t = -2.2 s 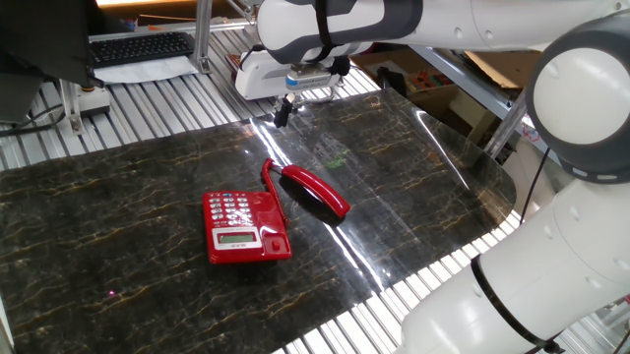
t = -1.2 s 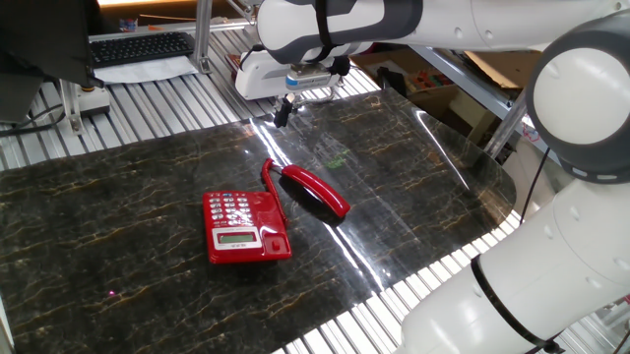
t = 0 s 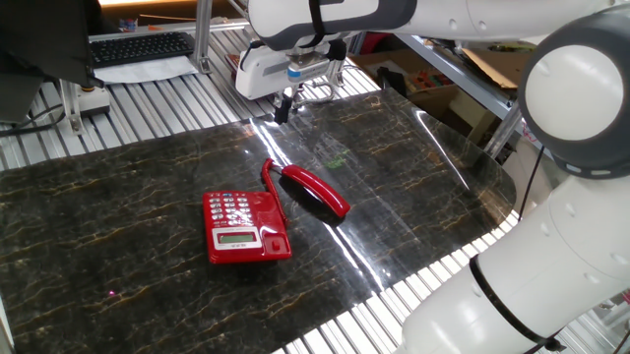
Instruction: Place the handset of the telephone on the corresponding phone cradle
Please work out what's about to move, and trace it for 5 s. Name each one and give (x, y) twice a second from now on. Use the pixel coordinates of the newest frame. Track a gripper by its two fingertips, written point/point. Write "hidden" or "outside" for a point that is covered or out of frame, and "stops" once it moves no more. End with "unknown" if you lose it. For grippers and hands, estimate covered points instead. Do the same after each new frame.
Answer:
robot gripper: (279, 123)/(285, 121) (278, 123)/(284, 121) (278, 123)/(283, 121) (278, 123)/(284, 121) (278, 126)/(284, 124) (277, 133)/(282, 131) (280, 135)/(285, 133) (282, 137)/(287, 135) (284, 138)/(289, 136) stops

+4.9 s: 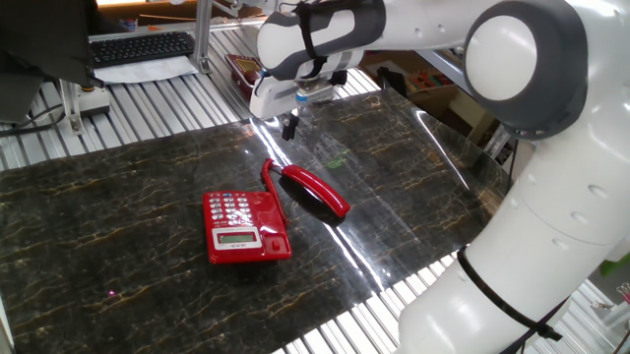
robot gripper: (286, 140)/(291, 138) (288, 143)/(293, 141) (304, 148)/(309, 146) (309, 150)/(314, 148) (310, 150)/(315, 148) (312, 152)/(317, 150) (318, 161)/(323, 159) (321, 167)/(325, 164) (321, 168)/(326, 165) (322, 169)/(327, 166) (323, 174)/(328, 171)

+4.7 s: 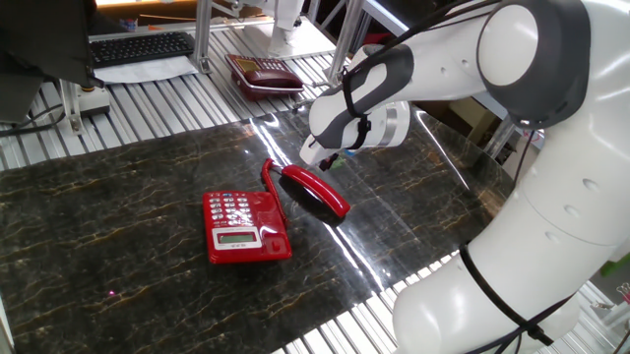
robot gripper: (323, 170)/(328, 167) (323, 177)/(328, 174) (323, 183)/(330, 178) (317, 186)/(337, 176) (314, 189)/(340, 174) (314, 190)/(340, 176) (313, 194)/(339, 180) (312, 197)/(337, 183) stops

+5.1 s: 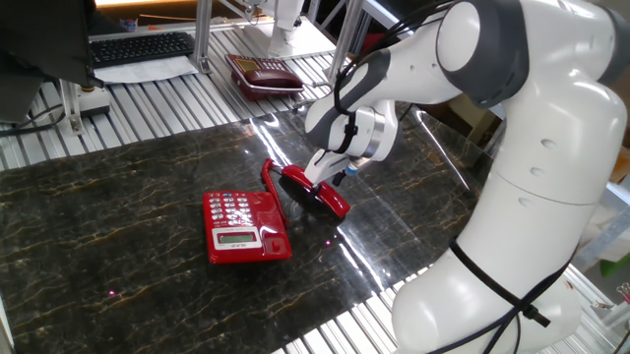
red telephone handset: (316, 189) (316, 189) (316, 189) (316, 189) (316, 189) (316, 189) (316, 189) (318, 188) (318, 188) (320, 183) (324, 172)
robot gripper: (311, 199)/(336, 185) (310, 200)/(335, 187) (311, 201)/(335, 187) (311, 201)/(335, 187) (311, 201)/(334, 187) (311, 201)/(333, 188) (311, 202)/(332, 189) (312, 201)/(331, 190) (312, 201)/(331, 190) (315, 193)/(335, 182) (317, 181)/(338, 172)

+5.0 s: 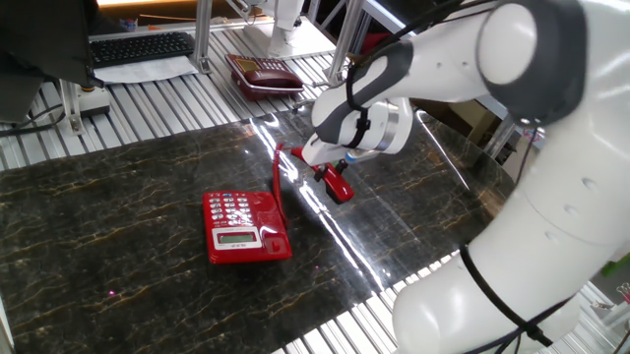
red telephone handset: (324, 172) (325, 178) (314, 180) (300, 175) (300, 175) (301, 176) (301, 176) (298, 185) (294, 196) (291, 205) (285, 203)
robot gripper: (317, 181)/(338, 172) (316, 185)/(339, 177) (305, 186)/(329, 181) (289, 180)/(314, 177) (288, 179)/(313, 176) (289, 179)/(314, 177) (290, 181)/(314, 176) (286, 190)/(310, 184) (282, 200)/(306, 195) (278, 207)/(302, 204) (273, 207)/(298, 204)

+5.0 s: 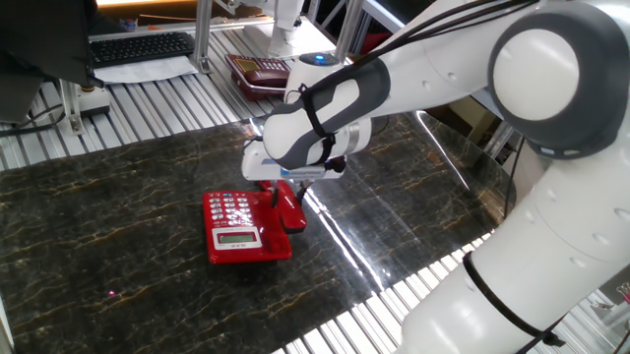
red telephone handset: (285, 203) (280, 202) (278, 201) (278, 201) (279, 204) (281, 208) (282, 211) (279, 209) stops
robot gripper: (273, 207)/(298, 204) (267, 205)/(293, 204) (265, 204)/(291, 203) (266, 204)/(290, 202) (267, 208)/(292, 205) (268, 211)/(293, 209) (269, 214)/(294, 212) (265, 212)/(291, 211) stops

